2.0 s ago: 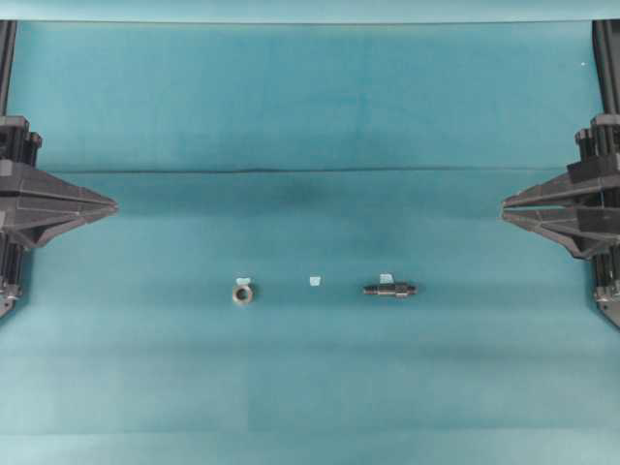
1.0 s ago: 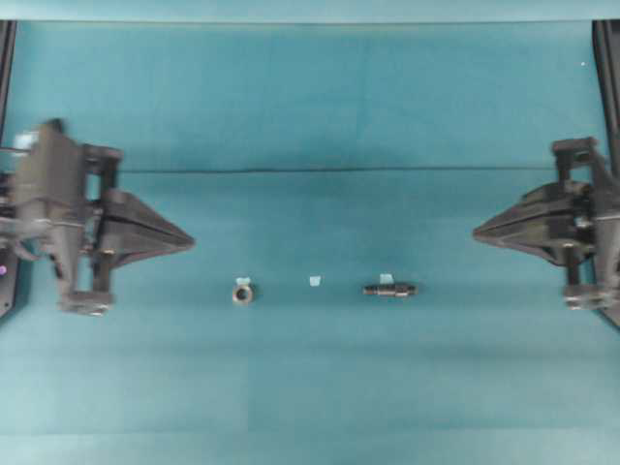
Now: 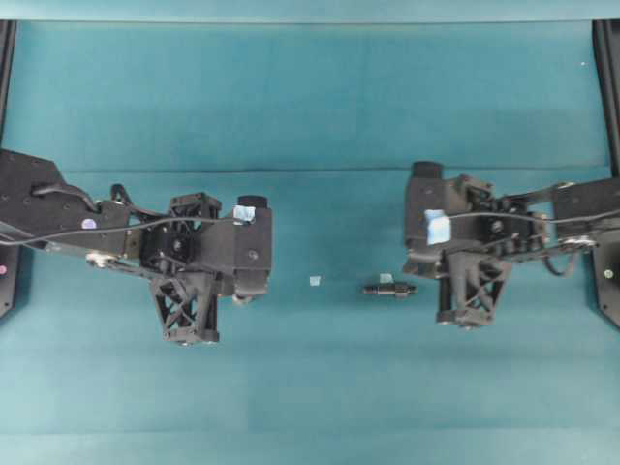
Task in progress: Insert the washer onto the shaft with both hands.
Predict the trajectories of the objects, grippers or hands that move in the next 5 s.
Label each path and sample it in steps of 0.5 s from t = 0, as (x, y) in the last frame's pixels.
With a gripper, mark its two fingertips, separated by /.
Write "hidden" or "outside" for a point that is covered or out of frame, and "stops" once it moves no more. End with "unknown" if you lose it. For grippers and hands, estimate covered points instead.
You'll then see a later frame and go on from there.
robot's left gripper: (244, 291)/(244, 292) (248, 284)/(247, 302) (247, 264)/(244, 325) (245, 269)/(243, 327) (248, 268)/(247, 325) stops
robot's right gripper: (408, 268)/(408, 268) (402, 274)/(403, 271) (403, 310)/(404, 244) (403, 314)/(403, 250) (399, 316)/(399, 253) (396, 319)/(397, 257) (400, 318)/(401, 257) (405, 317)/(406, 256) (403, 316)/(404, 255) stops

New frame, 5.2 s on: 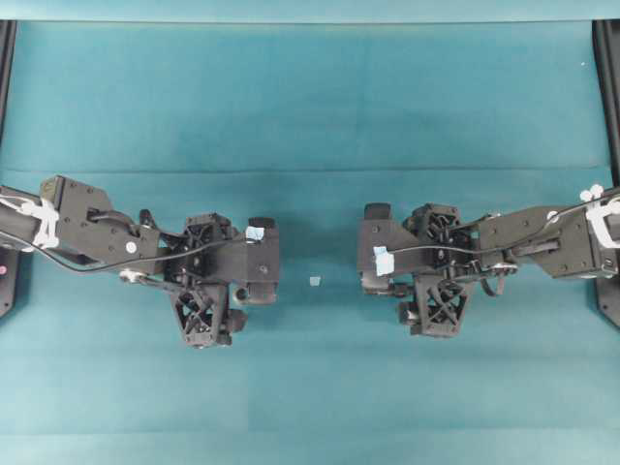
metal washer: (242, 294) (242, 294) (242, 294) (242, 294) hidden (253, 286) (268, 284) (279, 284) (290, 284) (307, 286) (317, 287)
dark metal shaft: (389, 290) (389, 290) (387, 287) (387, 287) (385, 290) (381, 294) (376, 294) (367, 296) (358, 298) (354, 301) (350, 301)
robot's left gripper: (250, 270)/(249, 326) (250, 277)/(250, 318) (250, 288)/(250, 308) (250, 288)/(249, 309) (256, 282)/(255, 304) (258, 277)/(257, 300) (273, 275)/(272, 298) (283, 272)/(282, 295) (292, 275)/(292, 298) (311, 278)/(311, 301) (319, 278)/(319, 301)
robot's right gripper: (400, 314)/(401, 253) (400, 302)/(401, 266) (404, 288)/(405, 283) (404, 289)/(404, 284) (397, 290)/(397, 285) (393, 296)/(393, 291) (389, 296)/(389, 291) (383, 296)/(383, 291) (370, 301)/(370, 295) (366, 304)/(366, 299) (365, 303)/(364, 298)

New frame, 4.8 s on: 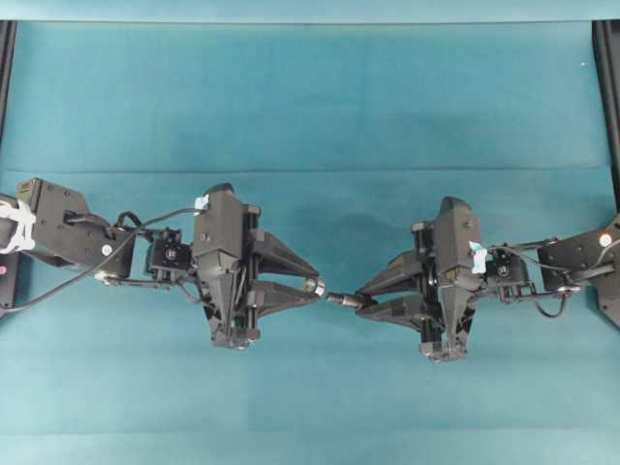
metal washer: (315, 287) (320, 288) (322, 293) (323, 296) (324, 298) (331, 299) (337, 299) (340, 299) stops
robot's left gripper: (316, 278)/(316, 300) (321, 279)/(321, 302) (322, 283)/(322, 306) (321, 288)/(320, 311) (327, 291)/(326, 314) (331, 292)/(330, 315) (342, 293)/(342, 316) (347, 294)/(347, 317) (343, 288)/(343, 324) (338, 279)/(339, 334) (305, 272)/(305, 330)

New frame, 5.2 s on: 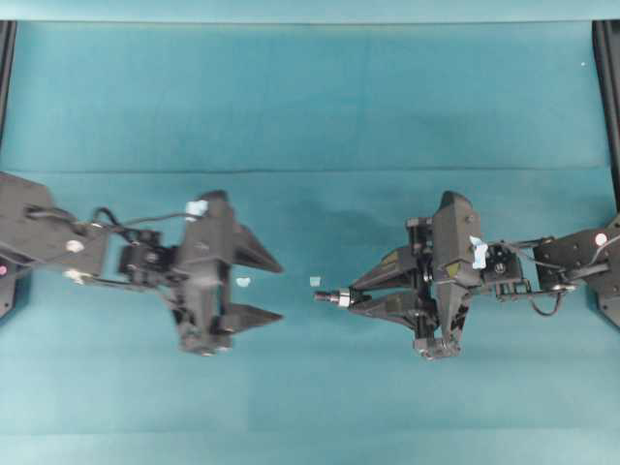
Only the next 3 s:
robot's left gripper: (284, 270)/(283, 327) (251, 264)/(248, 322) stops

